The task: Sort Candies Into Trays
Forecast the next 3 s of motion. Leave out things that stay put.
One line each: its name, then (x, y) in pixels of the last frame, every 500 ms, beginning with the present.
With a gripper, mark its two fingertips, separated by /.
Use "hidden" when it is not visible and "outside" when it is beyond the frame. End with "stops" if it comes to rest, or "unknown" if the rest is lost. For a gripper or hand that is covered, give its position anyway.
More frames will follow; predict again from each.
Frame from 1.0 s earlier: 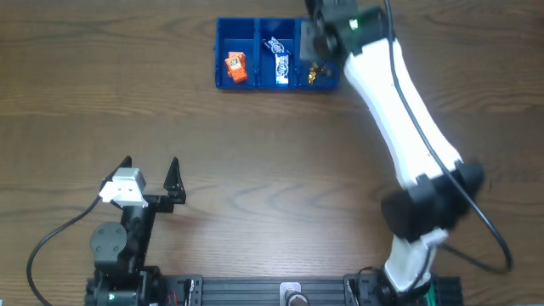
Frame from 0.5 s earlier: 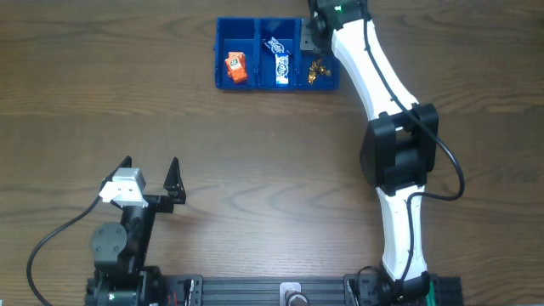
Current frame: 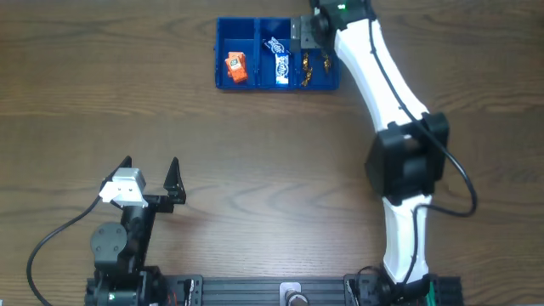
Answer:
right gripper: (300, 40)/(333, 37) (354, 92)/(403, 92) (363, 133)/(414, 135) (369, 157)/(420, 159) (368, 155)/(419, 154) stops

